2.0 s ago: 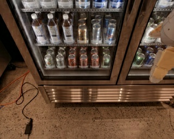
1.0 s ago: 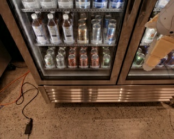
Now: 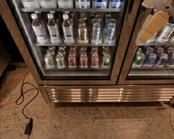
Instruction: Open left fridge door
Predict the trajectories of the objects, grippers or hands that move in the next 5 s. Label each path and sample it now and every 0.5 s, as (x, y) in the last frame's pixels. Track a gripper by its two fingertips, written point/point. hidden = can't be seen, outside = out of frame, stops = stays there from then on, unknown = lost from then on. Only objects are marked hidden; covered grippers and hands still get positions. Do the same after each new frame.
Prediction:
robot gripper: (139, 43)/(142, 4) (136, 42)/(144, 5) (134, 40)/(146, 7) (133, 39)/(145, 6) (130, 36)/(143, 4) (128, 34)/(141, 3) (127, 33)/(141, 4) stops

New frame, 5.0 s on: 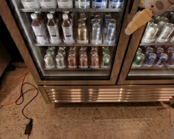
robot gripper: (127, 33)/(139, 5) (127, 33)/(139, 5) (127, 33)/(139, 6) (127, 33)/(139, 8) (127, 33)/(138, 9) (127, 33)/(139, 10) (128, 33)/(139, 11) (127, 32)/(138, 11) (126, 31)/(138, 11) (125, 30)/(137, 12) (125, 30)/(136, 12)

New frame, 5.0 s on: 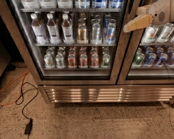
robot gripper: (125, 30)/(136, 12) (125, 30)/(137, 12) (125, 28)/(137, 11) (125, 28)/(137, 11) (126, 28)/(137, 11) (126, 27)/(137, 10) (126, 27)/(137, 10) (125, 26)/(137, 9) (124, 25)/(137, 9) (124, 19)/(133, 10) (126, 16)/(132, 11)

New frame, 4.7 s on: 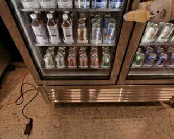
robot gripper: (125, 17)/(132, 11) (126, 16)/(132, 11) (128, 15)/(132, 11) (128, 14)/(132, 10) (129, 14)/(132, 10) (130, 12)/(132, 9) (132, 12)/(132, 8) stops

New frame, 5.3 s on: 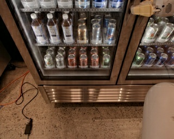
robot gripper: (132, 11)/(132, 7) (132, 11)/(132, 7) (132, 11)/(132, 8) (132, 11)/(133, 8) (133, 11)/(133, 8) (133, 12)/(134, 8) (133, 13)/(135, 10) (133, 13)/(135, 10) (134, 14)/(136, 10) stops

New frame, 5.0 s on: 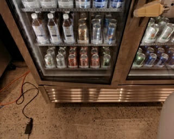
steel-framed glass fridge door: (77, 40) (77, 40) (77, 41) (77, 41) (77, 41) (77, 41) (76, 40) (77, 41) (79, 43) (80, 45) (81, 48)
robot gripper: (135, 14)/(136, 10) (135, 14)/(137, 10) (135, 14)/(137, 10) (135, 14)/(137, 10) (135, 14)/(137, 10) (136, 13)/(138, 10) (146, 5)/(149, 1) outside outside outside outside

